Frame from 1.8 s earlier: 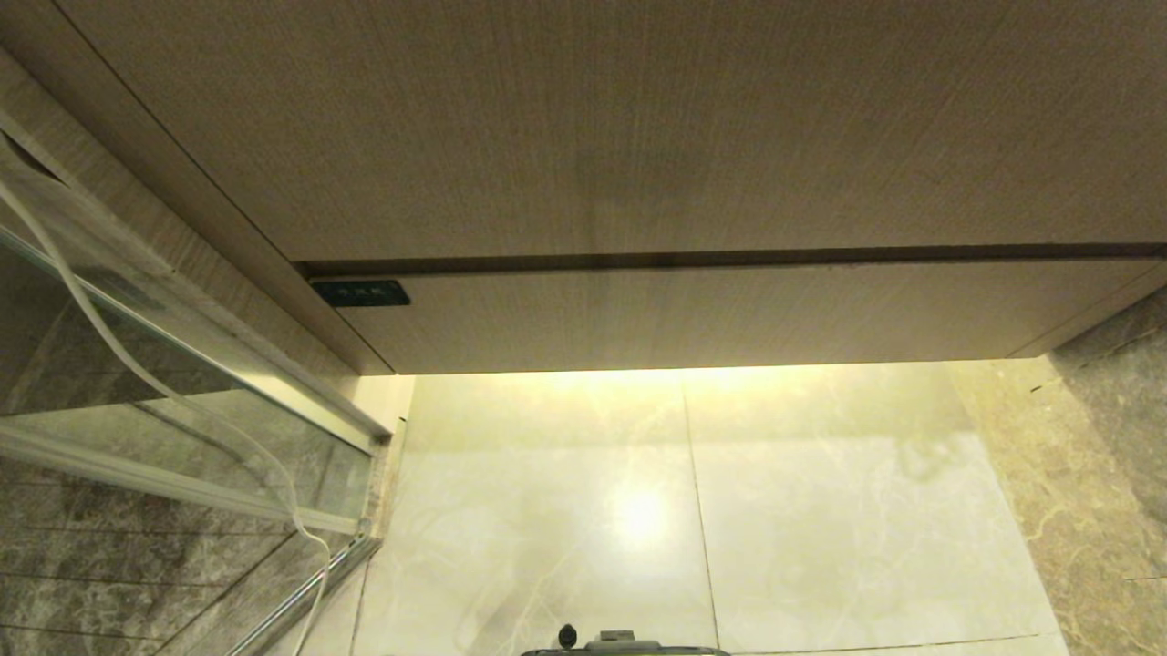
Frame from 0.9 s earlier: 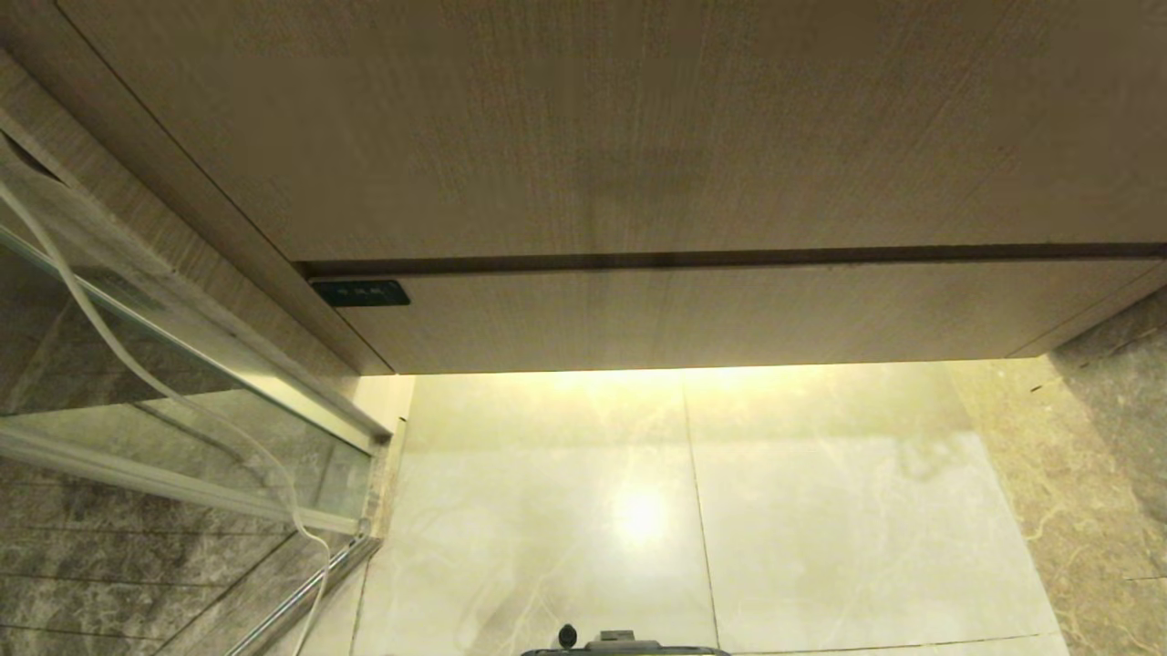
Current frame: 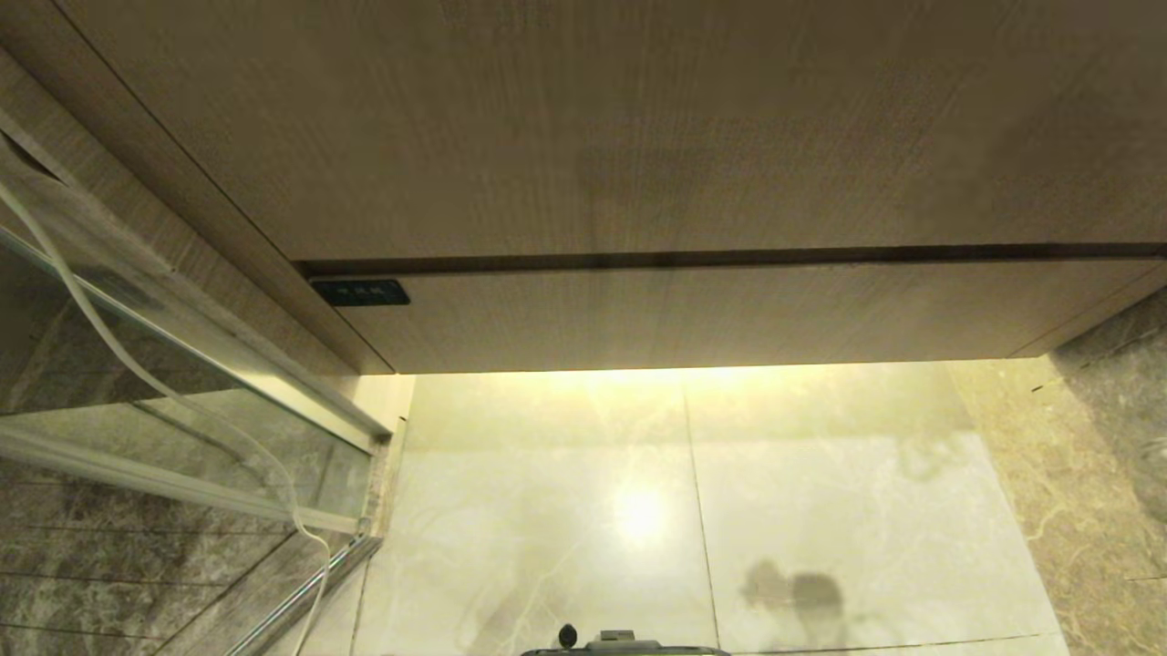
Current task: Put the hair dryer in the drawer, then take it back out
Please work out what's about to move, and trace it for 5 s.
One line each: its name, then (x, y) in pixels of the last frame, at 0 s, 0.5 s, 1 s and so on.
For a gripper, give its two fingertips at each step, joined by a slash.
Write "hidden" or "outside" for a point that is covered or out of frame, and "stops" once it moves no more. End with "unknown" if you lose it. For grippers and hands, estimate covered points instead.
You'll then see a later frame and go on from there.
robot's right gripper: (1145, 447)/(1146, 445) (926, 502)/(939, 448) (871, 439)/(895, 350) (849, 398)/(881, 297) (866, 389)/(883, 291) (866, 386)/(881, 292) (845, 363)/(869, 273) (833, 356)/(859, 267) (819, 352)/(845, 264) (817, 338)/(845, 253) (818, 341)/(844, 258)

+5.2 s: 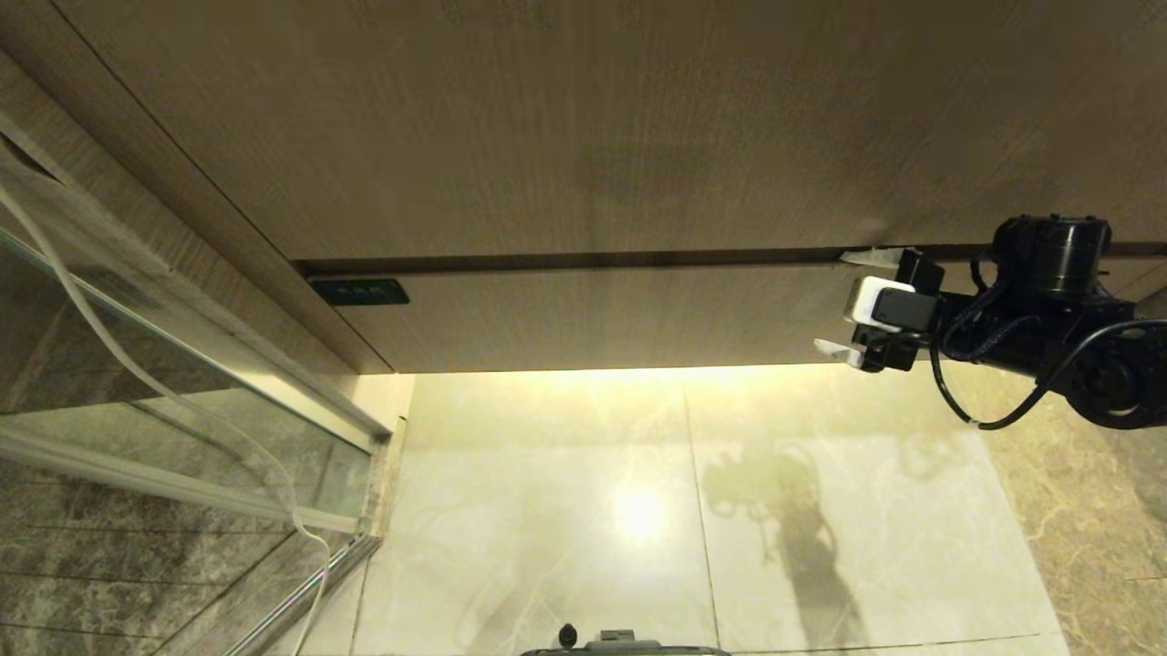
wide wooden drawer: (724, 315) (724, 317) (724, 335) (724, 350) (724, 364) (724, 381) (724, 382) (725, 390) (726, 400) (726, 414) (728, 431)
robot's right gripper: (818, 341)/(844, 259) (823, 356)/(846, 275) (840, 391)/(855, 310) (846, 408)/(859, 327) (870, 434)/(880, 347) (887, 418)/(901, 325) (962, 466)/(973, 383) (1024, 488)/(1025, 485) (1079, 539)/(1081, 537) outside outside

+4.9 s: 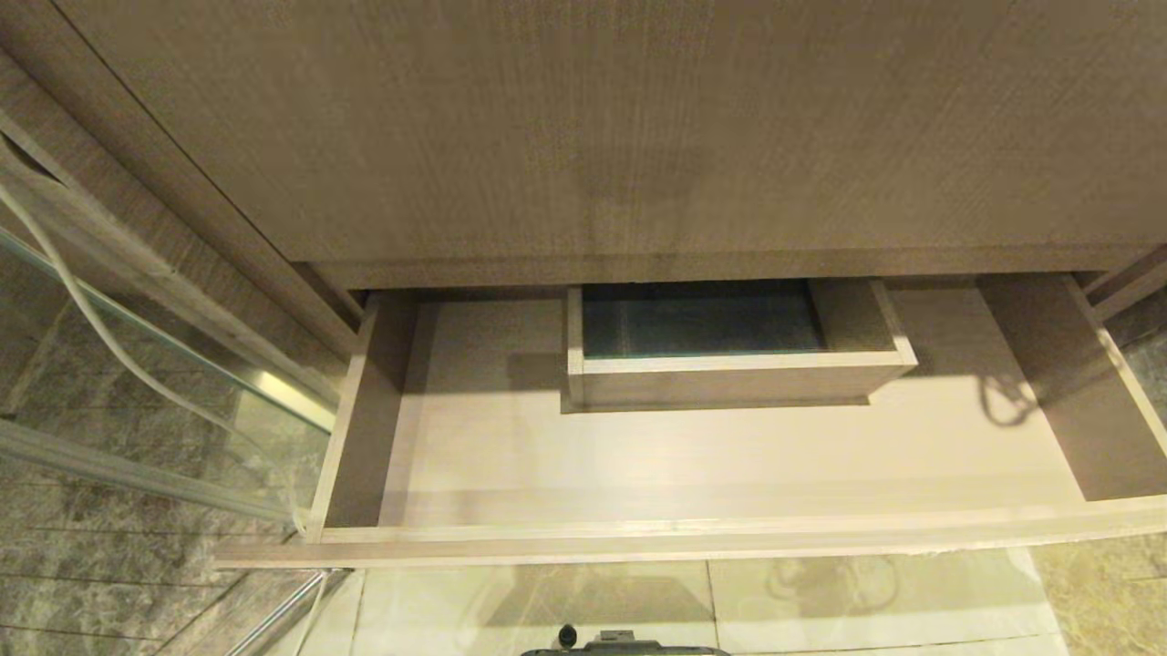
wide wooden drawer: (728, 428) (729, 452) (729, 466) (729, 470) (725, 471) (723, 481) (715, 490) (709, 500) (703, 507) (702, 515) (702, 525)
white hair dryer: hidden hidden hidden hidden hidden hidden (1121, 11) (1095, 78) (1056, 141) (1044, 169) (1042, 188)

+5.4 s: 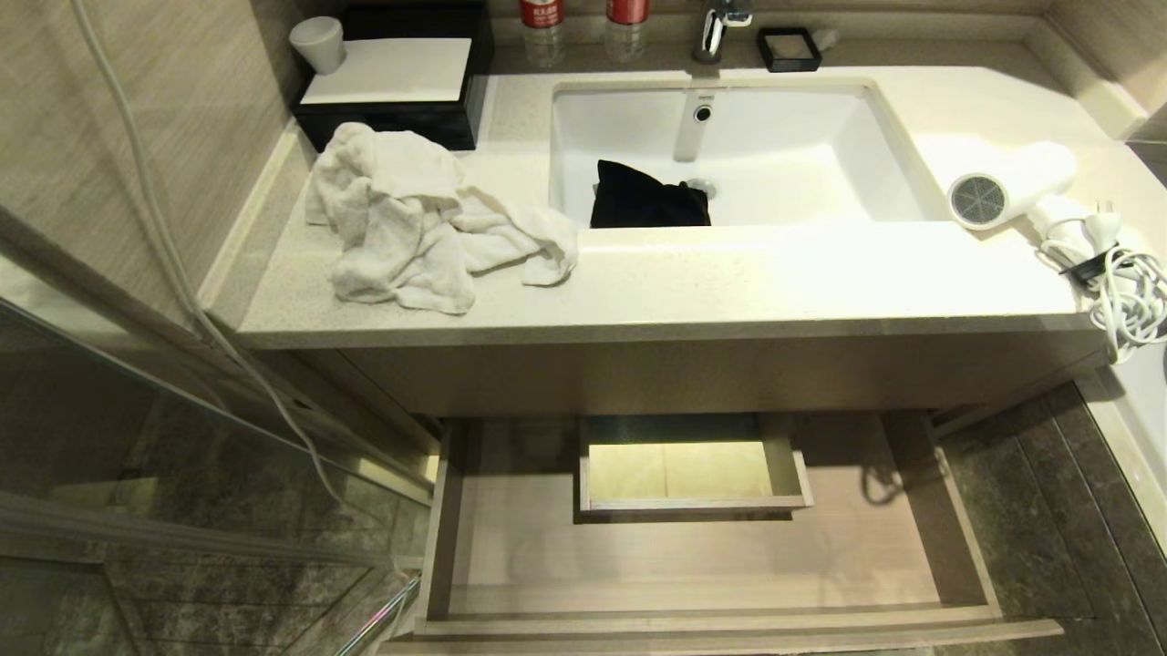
wide wooden drawer: (702, 534) (707, 580) (712, 603) (718, 624) (720, 635) stops
white hair dryer: (1041, 204) (1075, 252) (1103, 307) (1130, 362) (1143, 389) stops

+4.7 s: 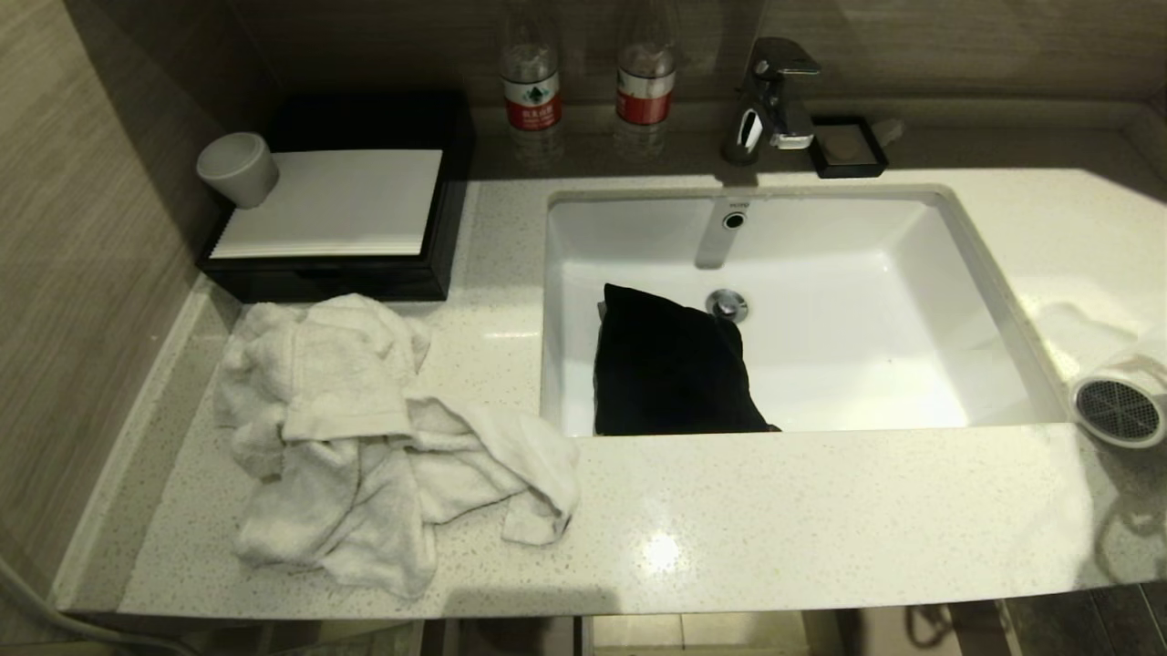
robot's right gripper: outside outside outside outside outside outside outside outside outside (1151, 444)/outside (1151, 436)/outside

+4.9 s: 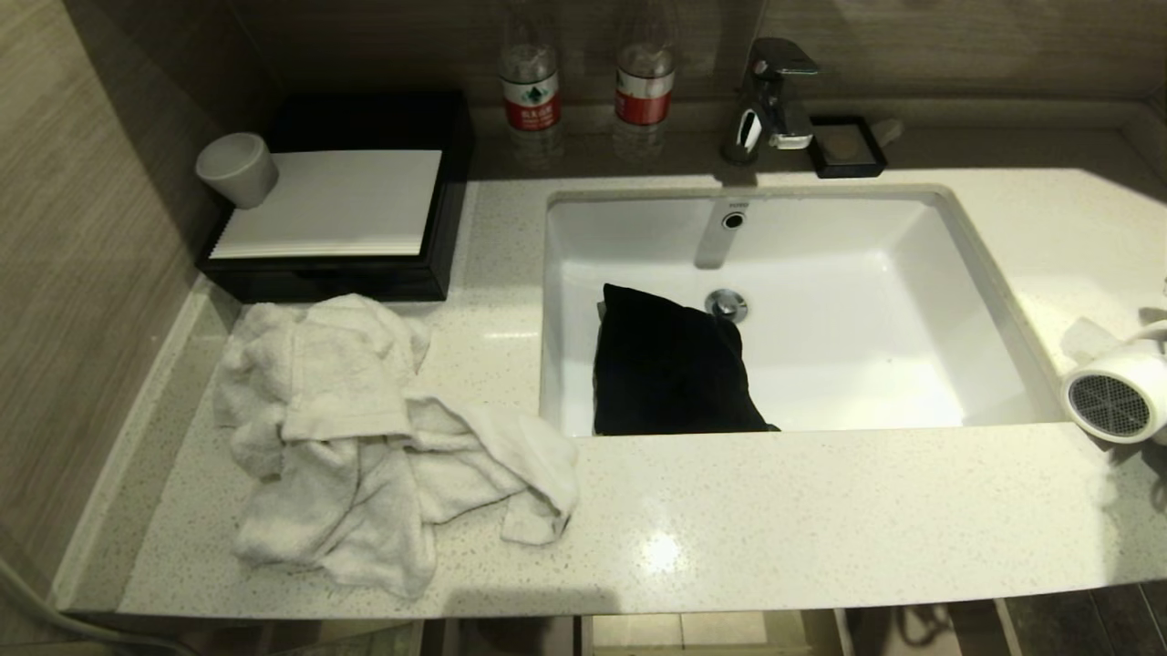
robot's right gripper: (1151, 436)/outside (1157, 426)/outside (1159, 430)/outside (1150, 424)/outside (1145, 433)/outside (1161, 449)/outside (1160, 457)/outside (1150, 457)/outside (1144, 445)/outside (1155, 426)/outside outside

